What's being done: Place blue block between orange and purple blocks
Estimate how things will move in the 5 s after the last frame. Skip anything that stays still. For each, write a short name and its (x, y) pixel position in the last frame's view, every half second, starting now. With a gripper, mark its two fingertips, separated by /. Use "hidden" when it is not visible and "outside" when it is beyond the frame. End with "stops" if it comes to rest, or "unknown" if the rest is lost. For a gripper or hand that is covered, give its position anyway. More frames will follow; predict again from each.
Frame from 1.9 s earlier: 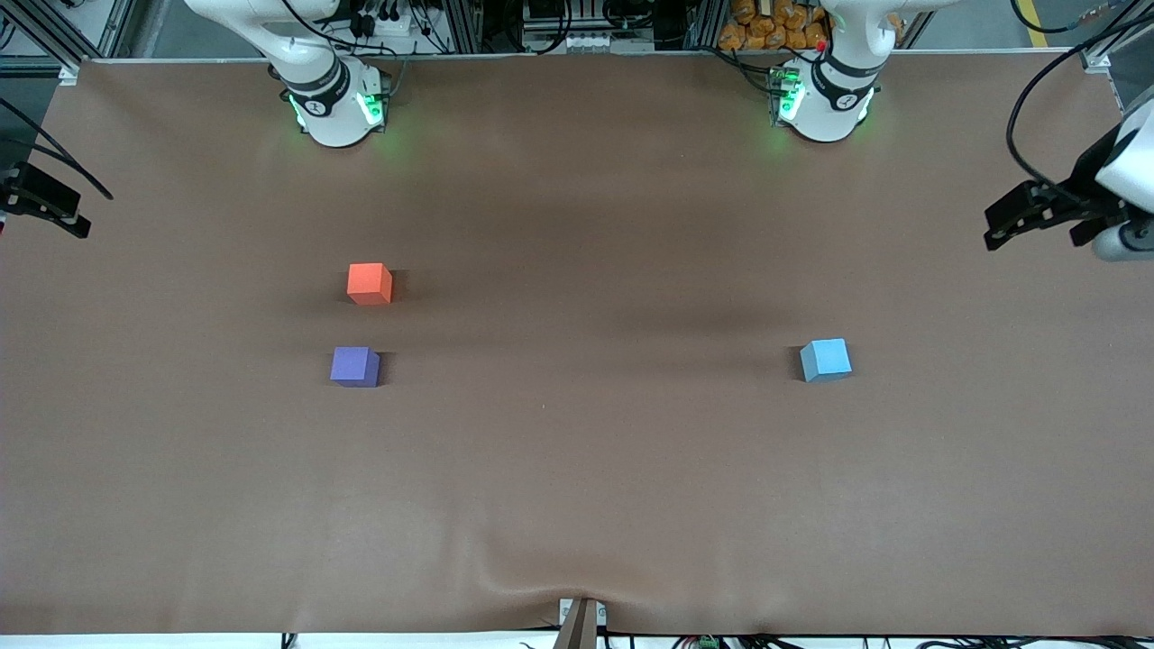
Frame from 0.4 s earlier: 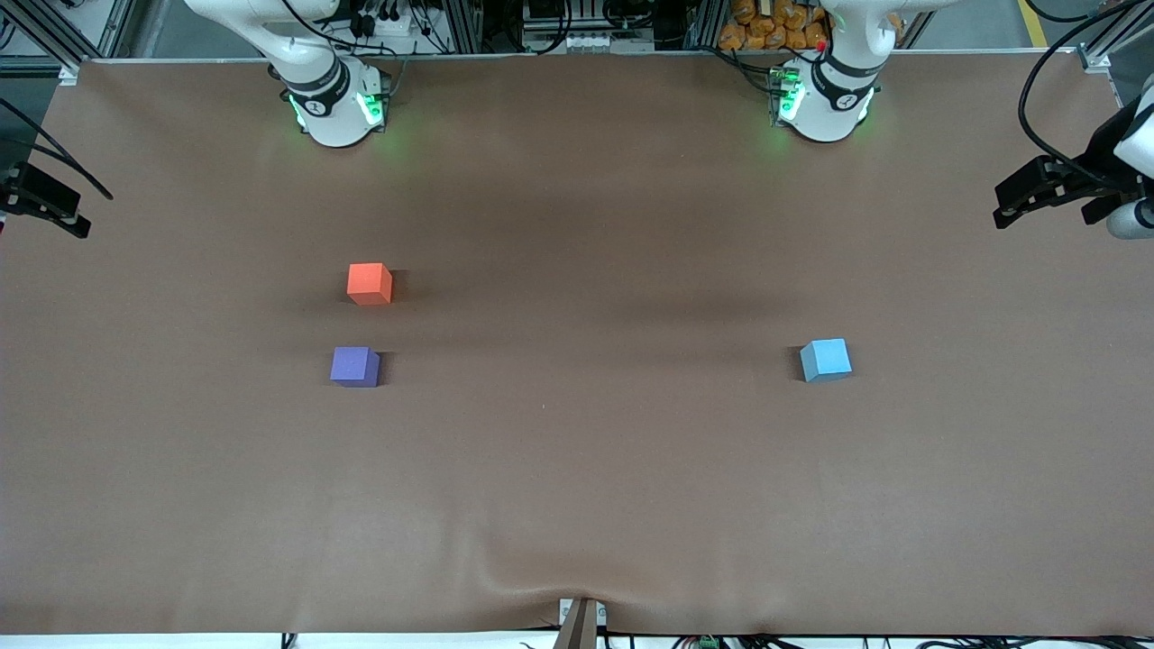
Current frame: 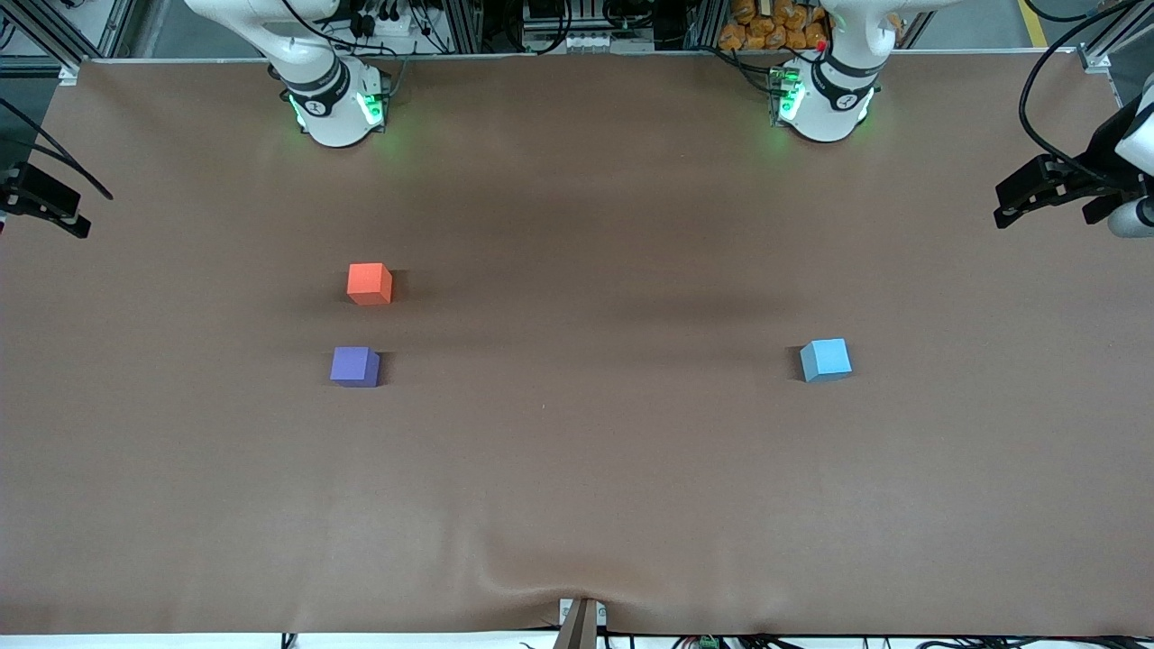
robot's left gripper: (1001, 221)/(1083, 216) (1001, 221)/(1082, 216) (1001, 221)/(1082, 216) (1001, 221)/(1082, 216) (1009, 222)/(1091, 216) (998, 240)/(1077, 235) (935, 332)/(1001, 327) (872, 364)/(927, 352) (833, 355)/(883, 348) (816, 363)/(864, 356) (809, 368)/(849, 363)

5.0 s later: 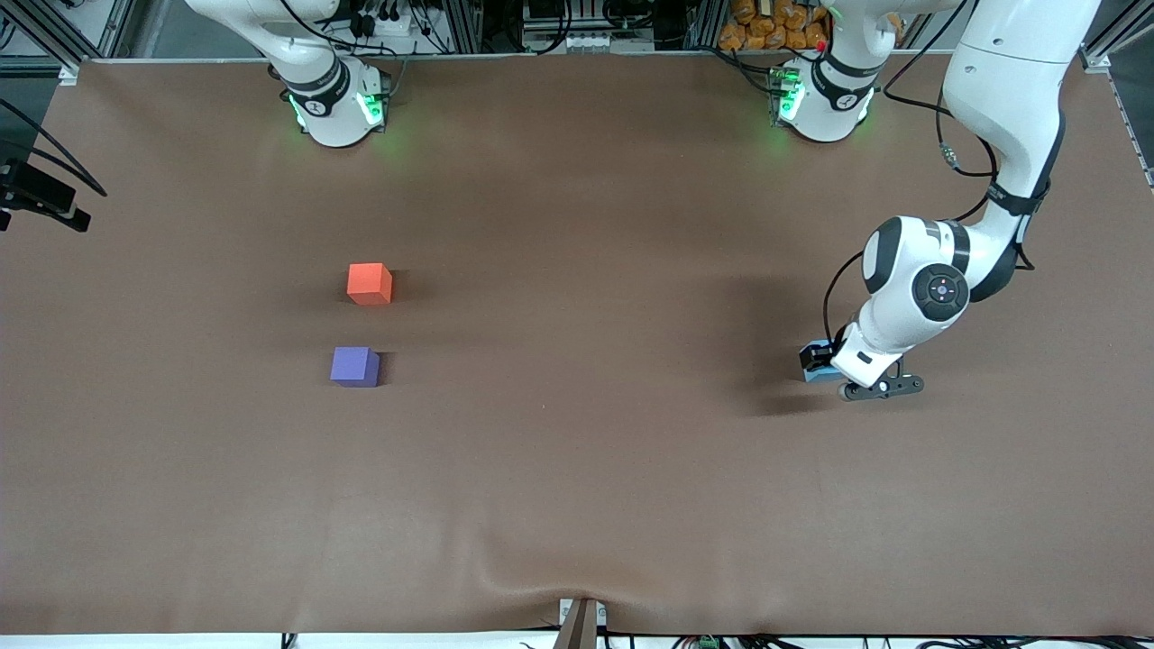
light blue block: (826, 361) (802, 354) hidden (539, 285) (534, 283) (524, 280) stops
robot's left gripper: (809, 368)/(848, 363) (792, 360)/(821, 358) (684, 317)/(713, 323) (558, 281)/(585, 291) (510, 274)/(534, 285) (505, 272)/(537, 285) (491, 256)/(537, 269) (591, 260)/(653, 260) (800, 268)/(875, 270) (950, 257)/(1027, 257) (1004, 226)/(1081, 219)
robot's right gripper: (10, 224)/(85, 225) (9, 224)/(84, 225) (11, 225)/(86, 226) (12, 226)/(87, 227) (32, 232)/(103, 233) (77, 244)/(143, 244) (137, 241)/(201, 243) (183, 231)/(244, 237) (318, 245)/(374, 258) (418, 257)/(467, 273) (482, 278)/(525, 295)

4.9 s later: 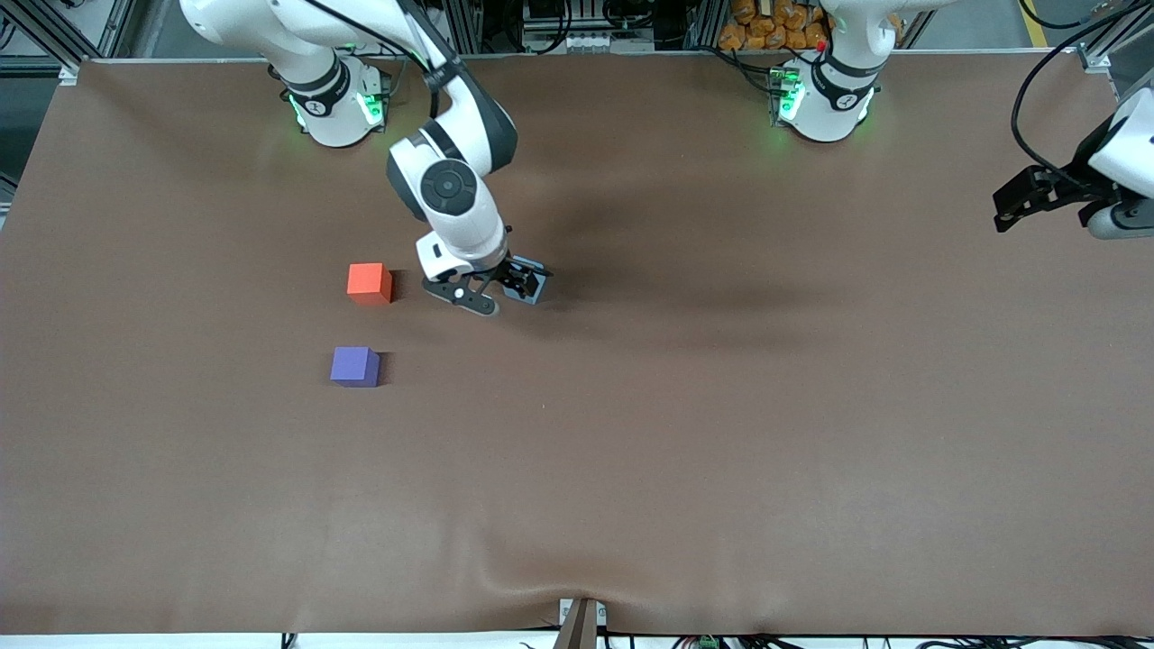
light blue block: (523, 279) (523, 281) (524, 284) (518, 292) (448, 296) (378, 298) (360, 301) (361, 307) (362, 315) stops
robot's left gripper: (1000, 227)/(1077, 221) (1028, 211)/(1109, 203) (1029, 208)/(1112, 202) (1025, 210)/(1105, 203) (1024, 209)/(1104, 202) (1024, 209)/(1104, 201) (1022, 209)/(1101, 202) (1019, 210)/(1099, 202) (1016, 210)/(1095, 204) stops
robot's right gripper: (478, 276)/(521, 293) (502, 270)/(544, 285) (511, 263)/(541, 274) (514, 274)/(536, 281) (446, 275)/(472, 282) (346, 278)/(372, 282) (346, 282)/(371, 286) (346, 289)/(371, 293) (349, 297)/(373, 301) (348, 303)/(372, 306) (345, 310)/(369, 313)

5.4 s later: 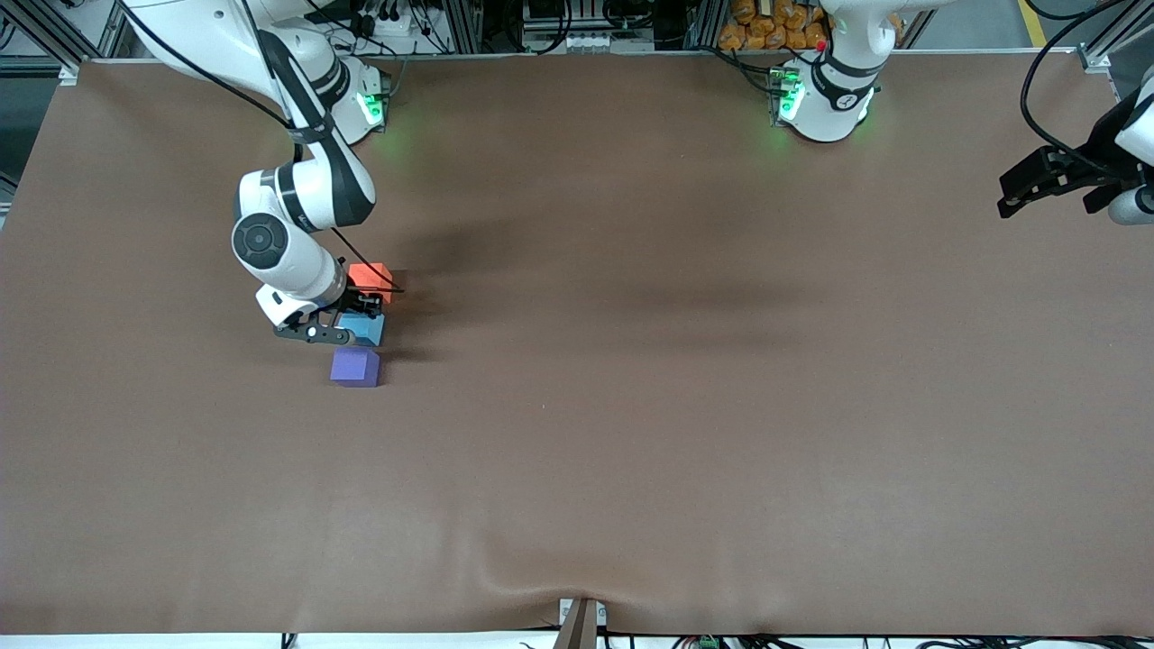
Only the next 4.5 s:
robot's right gripper: (348, 311)/(371, 313) (350, 312)/(373, 314) (339, 309)/(381, 314) (325, 304)/(373, 310) (257, 284)/(316, 295) (78, 253)/(148, 254) (53, 195)/(124, 196) (78, 190)/(150, 194) (61, 219)/(136, 222) (68, 224)/(142, 226)

